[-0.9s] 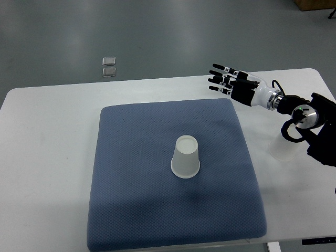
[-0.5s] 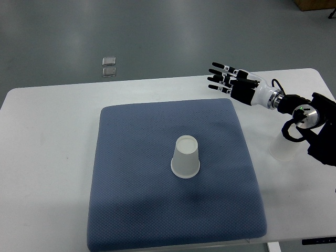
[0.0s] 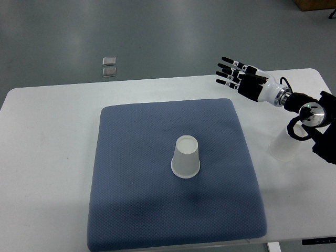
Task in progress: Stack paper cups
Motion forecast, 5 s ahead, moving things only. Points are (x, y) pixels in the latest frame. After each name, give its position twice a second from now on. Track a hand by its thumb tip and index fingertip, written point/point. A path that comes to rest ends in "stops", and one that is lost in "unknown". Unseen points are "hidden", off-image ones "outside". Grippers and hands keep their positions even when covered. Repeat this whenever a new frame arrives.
white paper cup: (287, 142) (287, 142) (287, 142) (287, 142) (287, 142) (287, 142) (287, 141) (284, 138) (272, 125) (237, 112) (201, 123)
black and white robot hand: (234, 77)/(222, 58) (240, 79)/(227, 61) (263, 78)/(248, 57) (284, 97)/(270, 68) (298, 127)/(277, 96) (301, 144)/(278, 114) (297, 146)/(278, 123) (292, 142)/(277, 126) (280, 129)/(265, 113) (247, 115)/(228, 100) (214, 124)/(189, 110)

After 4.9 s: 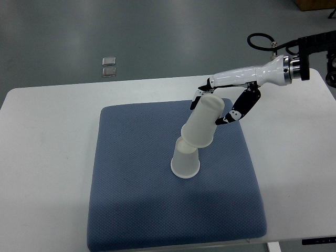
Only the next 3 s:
white paper cup: (202, 121) (194, 129) (188, 137) (187, 140) (186, 155) stops
black and white robot hand: (216, 123)/(191, 109) (207, 131)/(182, 118) (202, 136)/(176, 121) (205, 128)/(174, 100) (202, 130)/(182, 99) (226, 83)/(210, 60) (233, 87)/(221, 69)

